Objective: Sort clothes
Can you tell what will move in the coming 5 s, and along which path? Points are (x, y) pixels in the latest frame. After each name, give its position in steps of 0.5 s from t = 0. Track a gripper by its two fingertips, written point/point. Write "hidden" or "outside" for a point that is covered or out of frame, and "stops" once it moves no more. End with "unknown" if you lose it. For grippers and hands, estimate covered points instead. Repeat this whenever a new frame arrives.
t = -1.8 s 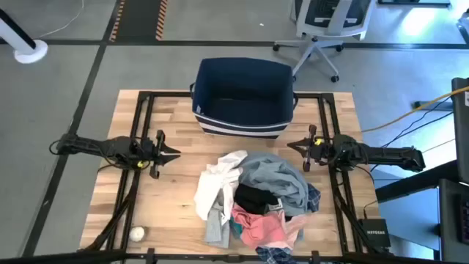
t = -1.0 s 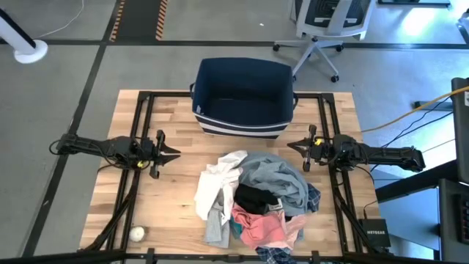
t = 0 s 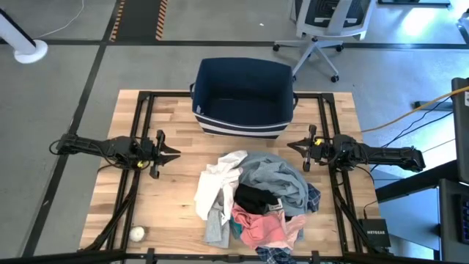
robot's left gripper: (181, 153)/(180, 156) (181, 153)/(180, 156) (179, 150)/(179, 153) (166, 135)/(166, 138) (170, 124)/(171, 127) (197, 134)/(198, 137) (197, 137)/(197, 140) (194, 133)/(194, 137) (188, 132)/(188, 136) stops
robot's right gripper: (287, 146)/(287, 145) (287, 146)/(287, 145) (287, 146)/(287, 145) (287, 146)/(287, 145) (287, 146)/(287, 145) (287, 144)/(287, 143) (304, 131)/(304, 130) (306, 120)/(306, 119) (247, 143)/(247, 141) (217, 162)/(217, 161) (203, 171)/(202, 169)

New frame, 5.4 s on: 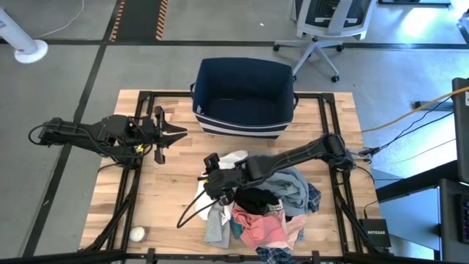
white cloth: (216, 181) (217, 182) (217, 183) (218, 183) (215, 181) (214, 172) (225, 144) (237, 115) (244, 102) (245, 113) (245, 114)
robot's right gripper: (209, 185)/(204, 174) (216, 195)/(209, 183) (220, 193)/(213, 181) (218, 189)/(215, 184) (209, 184)/(208, 183) (213, 156)/(213, 155) (235, 115)/(235, 114) (249, 78)/(250, 76) (254, 86)/(255, 84) (253, 99)/(254, 88) (232, 139)/(229, 127)

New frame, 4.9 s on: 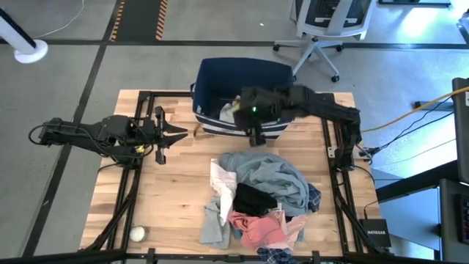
pinkish white cloth: (224, 187) (224, 187) (224, 187) (223, 188) (222, 188) (221, 188) (221, 187) (221, 184) (224, 168) (235, 141) (252, 106)
robot's right gripper: (237, 129)/(234, 117) (223, 174)/(217, 163) (221, 190)/(214, 182) (221, 193)/(216, 183) (225, 187)/(221, 177) (232, 189)/(228, 180) (230, 185)/(229, 183) (226, 180)/(226, 180) (228, 162)/(228, 162) (242, 129)/(242, 128) (260, 94)/(260, 93)

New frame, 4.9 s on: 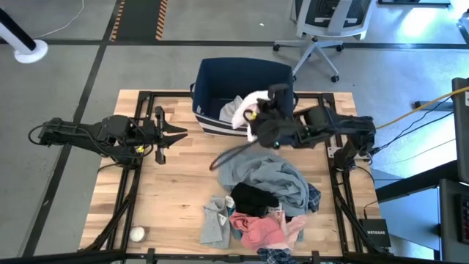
pinkish white cloth: (251, 111) (259, 88) (256, 98) (256, 104) (255, 109) (254, 114) stops
coral pink cloth: (257, 229) (257, 229) (257, 229) (257, 229) (257, 229) (257, 229) (257, 229) (257, 229) (256, 229) (255, 227) (247, 206)
robot's right gripper: (258, 100)/(258, 99) (267, 76)/(267, 75) (265, 79)/(265, 78) (263, 90)/(264, 80) (252, 130)/(250, 118) (254, 189)/(248, 178) (253, 234)/(245, 224) (258, 235)/(250, 225) (255, 227)/(255, 227) (254, 222)/(254, 222) (245, 189)/(244, 189)

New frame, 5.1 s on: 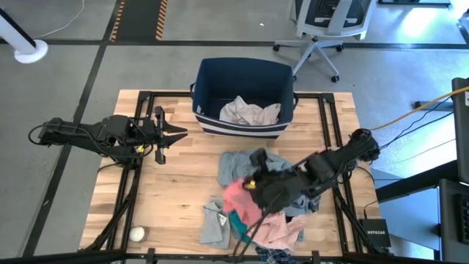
coral pink cloth: (245, 201) (244, 133) (251, 111) (252, 88) (249, 99) (248, 116) stops
light pink cloth: (276, 230) (276, 230) (276, 230) (276, 230) (276, 230) (276, 230) (276, 230) (276, 230) (273, 230) (269, 229) (265, 229)
robot's right gripper: (244, 179)/(244, 178) (250, 120)/(250, 119) (258, 86)/(258, 86) (258, 71)/(258, 70) (250, 98)/(250, 86) (246, 164)/(242, 152) (259, 217)/(252, 207) (265, 226)/(260, 216) (266, 228)/(260, 217) (264, 225)/(262, 222) (259, 225)/(259, 224)

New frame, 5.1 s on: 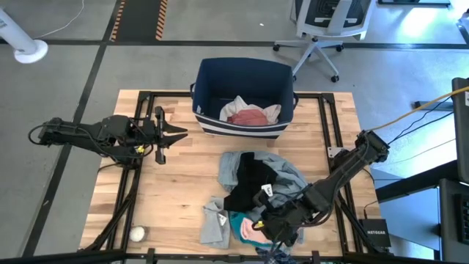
light pink cloth: (265, 229) (252, 213) (242, 163) (241, 102) (252, 82) (255, 95) (256, 106) (255, 112) (254, 116) stops
robot's right gripper: (257, 222)/(257, 222) (245, 199)/(244, 198) (237, 150)/(236, 149) (254, 75)/(254, 74) (266, 55)/(267, 55) (268, 75)/(268, 74) (270, 87)/(271, 85) (265, 94)/(265, 88) (256, 129)/(254, 117) (255, 192)/(249, 181) (255, 234)/(247, 225)

